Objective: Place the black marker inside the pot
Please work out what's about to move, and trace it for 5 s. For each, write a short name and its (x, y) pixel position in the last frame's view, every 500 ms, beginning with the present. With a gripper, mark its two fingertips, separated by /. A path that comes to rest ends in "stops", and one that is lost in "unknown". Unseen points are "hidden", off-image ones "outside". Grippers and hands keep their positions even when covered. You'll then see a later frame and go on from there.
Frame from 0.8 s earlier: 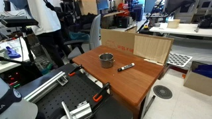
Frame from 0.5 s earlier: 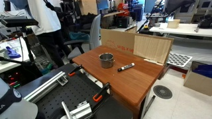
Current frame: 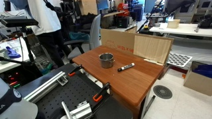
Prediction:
gripper: (78, 23)/(70, 22) (82, 22)/(74, 20) (95, 16)/(86, 11) (111, 22)/(102, 12) (121, 41)/(115, 29) (128, 56)/(124, 45) (132, 64)/(128, 54) (133, 72)/(130, 63) (134, 71)/(130, 63) (132, 70)/(130, 66) (133, 66)/(132, 64)

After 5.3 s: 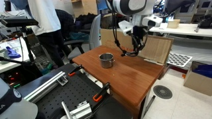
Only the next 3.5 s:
black and white marker: (130, 53) (124, 44) (116, 48) (111, 53) (109, 57) stops
gripper: (136, 55)/(135, 53) (132, 41)/(131, 39) (122, 46)/(121, 44) (116, 51)/(115, 50) (115, 56)/(113, 54) (117, 56)/(111, 52) (112, 41)/(105, 36) (107, 31)/(100, 25)

